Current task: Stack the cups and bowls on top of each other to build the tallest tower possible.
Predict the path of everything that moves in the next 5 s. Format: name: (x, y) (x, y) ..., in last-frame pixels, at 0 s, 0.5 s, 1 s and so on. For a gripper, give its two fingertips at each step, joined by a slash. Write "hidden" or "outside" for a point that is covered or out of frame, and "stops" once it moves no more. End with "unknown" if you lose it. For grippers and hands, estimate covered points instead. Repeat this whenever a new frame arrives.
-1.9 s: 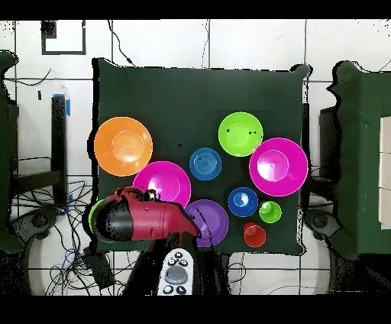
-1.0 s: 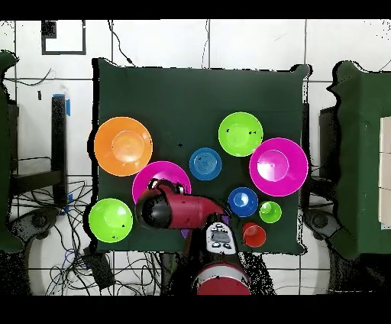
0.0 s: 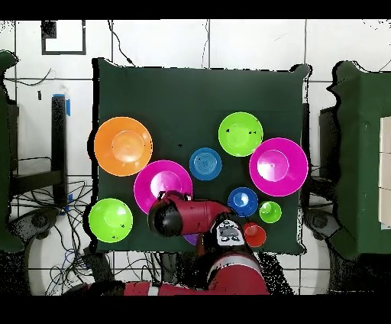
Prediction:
large magenta bowl: (163, 190) (163, 190) (163, 190) (163, 190) (163, 190) (163, 190) (164, 190) (168, 191) (172, 191) (166, 194) (161, 196)
robot gripper: (174, 202)/(186, 205) (173, 201)/(185, 204) (172, 199)/(185, 202) (175, 196)/(187, 198) (176, 197)/(189, 198) (175, 202)/(187, 202) (176, 207)/(188, 207) (181, 208)/(193, 207) (187, 207)/(199, 205) (190, 204)/(202, 202) (192, 201)/(205, 200)

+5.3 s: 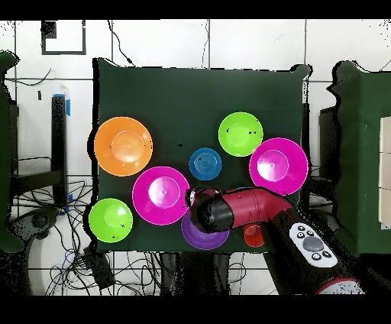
robot gripper: (195, 199)/(207, 199) (185, 201)/(197, 199) (172, 203)/(184, 200) (170, 203)/(182, 200) (174, 202)/(186, 200) (183, 197)/(195, 196) (184, 195)/(196, 194) (181, 196)/(193, 194) (182, 197)/(195, 195) (190, 194)/(202, 193) (193, 192)/(205, 192)

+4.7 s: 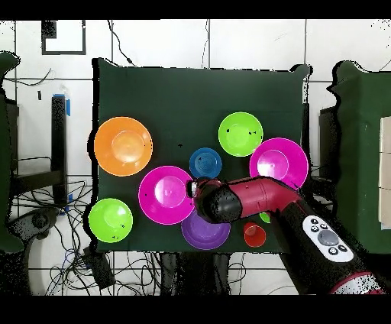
robot gripper: (193, 192)/(205, 192) (192, 193)/(205, 193) (186, 196)/(199, 196) (184, 198)/(196, 197) (189, 197)/(201, 197) (189, 199)/(202, 198) (189, 199)/(202, 199) (195, 196)/(207, 197) (199, 195)/(211, 196) (198, 196)/(210, 196) (194, 196)/(206, 196)

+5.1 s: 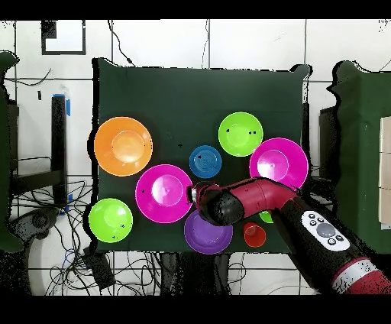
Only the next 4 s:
large magenta bowl: (164, 194) (160, 195) (152, 197) (148, 199) (148, 199) (156, 197) (161, 185) (155, 181) (144, 174)
robot gripper: (193, 196)/(205, 196) (184, 198)/(196, 198) (174, 202)/(185, 202) (172, 203)/(181, 203) (174, 203)/(177, 203) (180, 199)/(183, 199) (185, 189)/(188, 189) (179, 183)/(182, 183) (168, 176)/(171, 175)

